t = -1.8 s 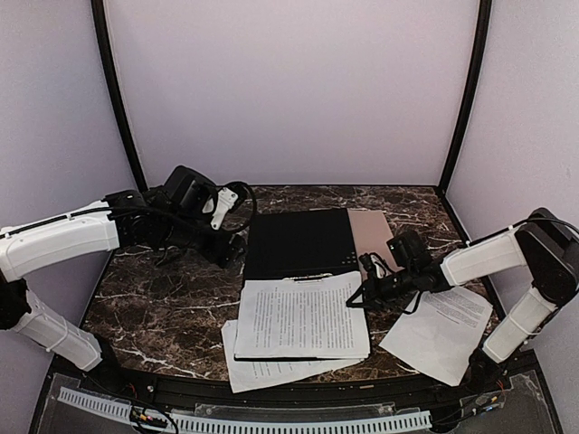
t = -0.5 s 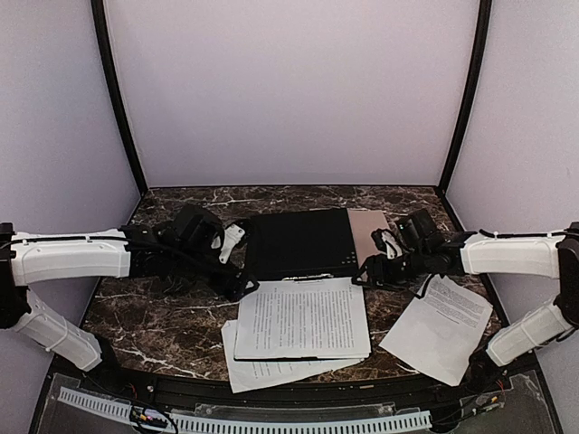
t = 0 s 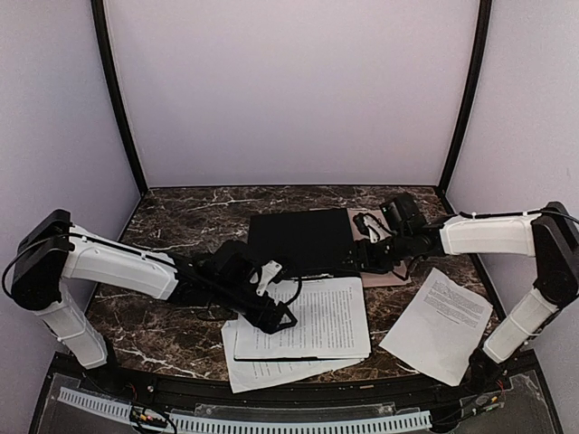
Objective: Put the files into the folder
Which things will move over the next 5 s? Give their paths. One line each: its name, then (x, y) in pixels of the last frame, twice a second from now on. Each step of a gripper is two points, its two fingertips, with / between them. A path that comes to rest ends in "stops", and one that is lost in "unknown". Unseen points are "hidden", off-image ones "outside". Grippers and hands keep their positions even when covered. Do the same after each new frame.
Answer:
robot's left gripper: (275, 306)/(296, 322) (289, 319)/(308, 334) (290, 322)/(309, 336) (291, 322)/(310, 336) (291, 322)/(310, 337) (291, 322)/(310, 336) (290, 322)/(309, 336) (290, 321)/(309, 335) (287, 316)/(309, 331) (279, 265)/(300, 275) (289, 261)/(303, 267)
robot's right gripper: (337, 265)/(354, 267) (324, 270)/(340, 272) (321, 273)/(337, 275) (316, 273)/(331, 275) (312, 272)/(325, 274) (297, 270)/(310, 271) (301, 277)/(314, 278) (313, 292)/(327, 292) stops

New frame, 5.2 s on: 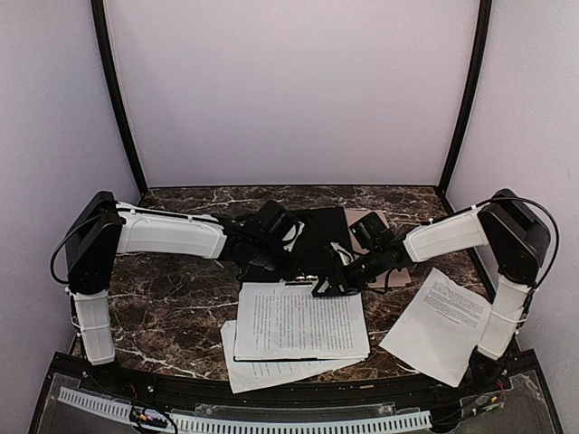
stack of printed pages: (301, 319) (301, 319) (301, 319) (301, 319) (301, 319) (300, 321) (297, 323) (291, 327) (285, 331) stops
fully printed white sheet: (289, 345) (289, 345) (289, 345) (289, 345) (289, 345) (289, 345) (289, 345) (284, 345) (279, 345) stops
robot's left gripper: (291, 263)/(303, 269) (292, 260)/(302, 265) (294, 261)/(298, 263) (288, 269)/(289, 269) (283, 275)/(284, 275) (282, 277)/(283, 277) (282, 279)/(282, 279) (279, 282)/(280, 282) stops
robot's right gripper: (314, 293)/(327, 293) (315, 293)/(327, 293) (315, 293)/(327, 293) (315, 293)/(327, 292) (309, 272)/(322, 264) (302, 284)/(313, 270) (297, 289)/(304, 277) (297, 293)/(303, 284) (297, 294)/(302, 286) stops

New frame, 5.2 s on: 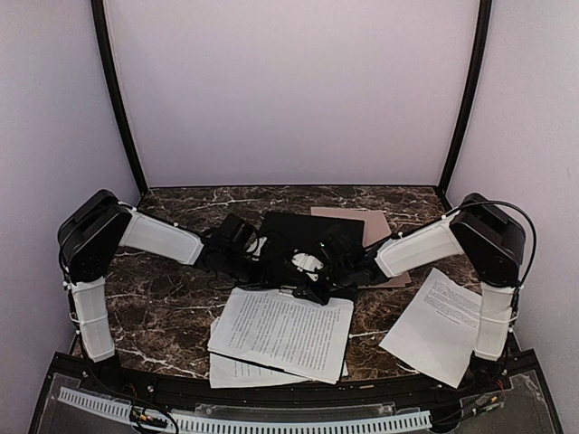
blue folder with black interior: (296, 290) (296, 291) (296, 291) (296, 292) (296, 293) (296, 293) (296, 293) (288, 288) (285, 278) stops
robot's left gripper: (277, 285)/(277, 284) (278, 283)/(278, 283) (277, 283)/(279, 283) (270, 278)/(279, 278) (245, 259)/(262, 260) (240, 250)/(258, 252) (244, 260)/(260, 262) (237, 264)/(253, 264) (222, 236)/(240, 240) (205, 221)/(223, 227) (229, 218)/(241, 225)
robot's right gripper: (296, 297)/(300, 289) (296, 297)/(300, 289) (296, 297)/(300, 289) (297, 297)/(300, 290) (299, 301)/(309, 282) (343, 263)/(367, 255) (354, 261)/(372, 264) (350, 253)/(350, 254) (345, 238)/(346, 238) stops

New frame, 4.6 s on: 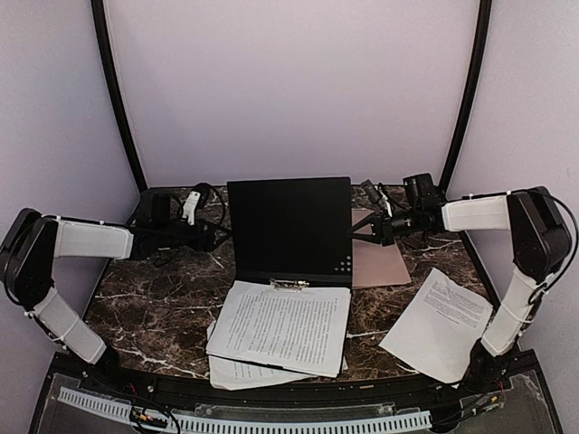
blue folder with black interior: (286, 274) (287, 278) (291, 275) (258, 247) (227, 234) (224, 243) (237, 251) (235, 255) (222, 250) (200, 238) (199, 238)
stack of printed pages: (281, 326) (281, 331) (295, 328) (279, 288) (251, 260) (238, 256) (238, 257) (235, 257) (222, 252) (200, 240) hidden
fully printed white sheet: (277, 345) (279, 346) (287, 348) stops
robot's left gripper: (214, 226)/(230, 232) (236, 215)/(244, 221) (242, 218)/(242, 219) (201, 200)/(202, 200) (165, 210)/(166, 210) (182, 234)/(193, 240) (212, 253)/(237, 281) (250, 245)/(276, 268) (247, 244)/(274, 265) (200, 241)/(230, 252) (272, 245)/(298, 260)
robot's right gripper: (348, 234)/(348, 233) (348, 237)/(348, 236) (346, 230)/(347, 229) (345, 224)/(351, 223) (346, 227)/(353, 227) (341, 233)/(348, 232) (340, 237)/(349, 237) (338, 244)/(359, 242) (354, 247)/(382, 245) (378, 242)/(406, 244) (371, 242)/(395, 245)

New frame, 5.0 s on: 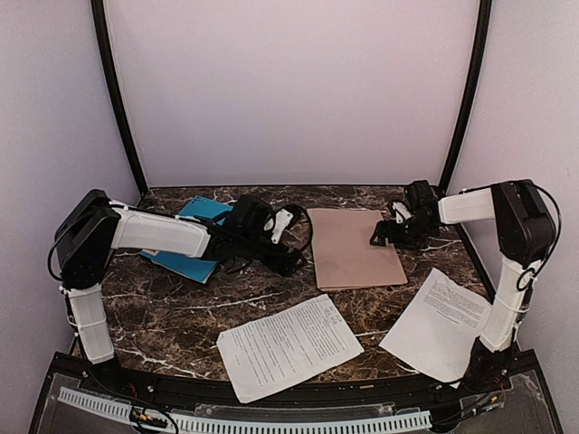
pink folder: (354, 249) (338, 249) (330, 246) (330, 242) (329, 239) (329, 237) (328, 236) (323, 237) (312, 241) (277, 241) (261, 246)
robot's left gripper: (279, 243)/(304, 261) (311, 256)/(323, 288) (307, 249)/(313, 282) (312, 249)/(312, 278) (316, 252)/(314, 273) (318, 258)/(317, 271) (317, 266)/(317, 267) (308, 254)/(308, 255) (269, 233)/(270, 233) (216, 247)/(217, 247) (198, 256)/(198, 255)
robot's right gripper: (370, 242)/(394, 246) (362, 244)/(381, 252) (357, 247)/(374, 254) (356, 246)/(373, 254) (355, 247)/(371, 254) (354, 247)/(371, 254) (354, 247)/(371, 254) (357, 229)/(377, 238) (358, 214)/(378, 222) (343, 235)/(365, 240) (334, 250)/(357, 252)

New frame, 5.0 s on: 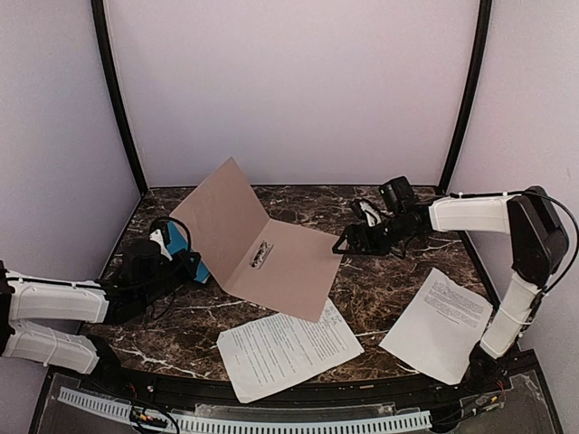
pink folder: (261, 246) (259, 251) (259, 258) stops
half-printed white sheet: (438, 326) (438, 326) (438, 326) (438, 326) (438, 326) (438, 326) (432, 323) (425, 313) (419, 307) stops
robot's left gripper: (198, 254)/(199, 254) (197, 270)/(198, 269) (183, 279)/(192, 266) (186, 278)/(211, 274) (216, 273)/(243, 280) (219, 269)/(245, 277) (218, 263)/(244, 272) (221, 258)/(248, 267) (229, 259)/(256, 268) (236, 261)/(262, 270) (240, 262)/(265, 271)
robot's right gripper: (334, 250)/(357, 251) (333, 265)/(356, 264) (346, 277)/(372, 273) (398, 255)/(428, 256) (425, 266)/(453, 269) (429, 275)/(448, 278) (421, 275)/(434, 276) (401, 265)/(410, 265) (388, 260)/(390, 259) (416, 248)/(437, 251) (426, 260)/(443, 267)

